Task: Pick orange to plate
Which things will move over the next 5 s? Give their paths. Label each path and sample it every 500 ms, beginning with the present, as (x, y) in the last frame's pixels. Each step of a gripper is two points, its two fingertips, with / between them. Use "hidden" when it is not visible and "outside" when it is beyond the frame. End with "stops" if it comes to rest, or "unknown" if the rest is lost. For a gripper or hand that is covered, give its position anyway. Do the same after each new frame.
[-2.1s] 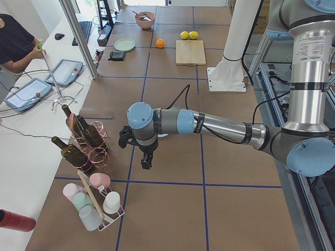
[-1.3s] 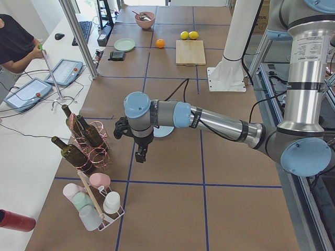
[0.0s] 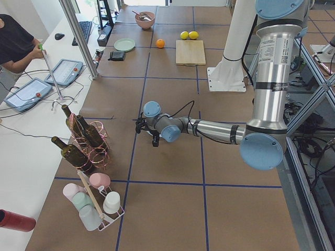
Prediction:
light blue plate: (160, 127) (160, 127) (159, 123) (156, 107) (162, 89) (170, 76) stops
robot's left gripper: (157, 144)/(159, 132) (158, 142)/(159, 133) (159, 141)/(160, 133) (157, 121)/(157, 120) (166, 85)/(166, 85) (171, 82)/(171, 81) (172, 84)/(172, 83) (171, 79)/(170, 70) (172, 78)/(170, 67) stops
robot's right gripper: (171, 0)/outside (171, 1)/outside (171, 1)/outside (171, 1)/outside (173, 2)/outside (173, 2)/(171, 0) (173, 4)/(171, 2) (170, 14)/(169, 12) (165, 31)/(164, 26) (163, 38)/(163, 33) (163, 42)/(162, 36)

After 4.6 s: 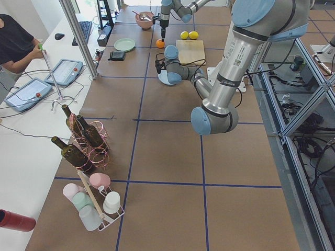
orange: (160, 43) (160, 43) (160, 43) (160, 43) (160, 44) (162, 49) (163, 54) hidden hidden hidden hidden
robot's right gripper: (163, 39)/(162, 34) (163, 42)/(162, 36) (162, 44)/(162, 38) (161, 45)/(161, 39) (161, 45)/(160, 40) (160, 44)/(160, 40) (166, 58)/(167, 54) (172, 70)/(173, 66) (171, 72)/(172, 68) stops

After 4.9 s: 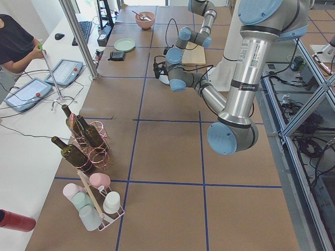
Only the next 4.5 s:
robot's left gripper: (170, 84)/(168, 71) (170, 84)/(168, 72) (170, 93)/(170, 81) (169, 109)/(172, 97) (163, 131)/(170, 117) (161, 150)/(167, 135) (164, 158)/(168, 140) (165, 158)/(169, 141) (165, 159)/(169, 141) (169, 172)/(173, 154)
robot's right gripper: (170, 74)/(172, 69) (171, 63)/(173, 59) (167, 37)/(170, 35) (166, 16)/(166, 14) (167, 6)/(166, 2) (172, 2)/outside (173, 3)/outside (172, 3)/outside (172, 3)/outside (175, 4)/(173, 0)

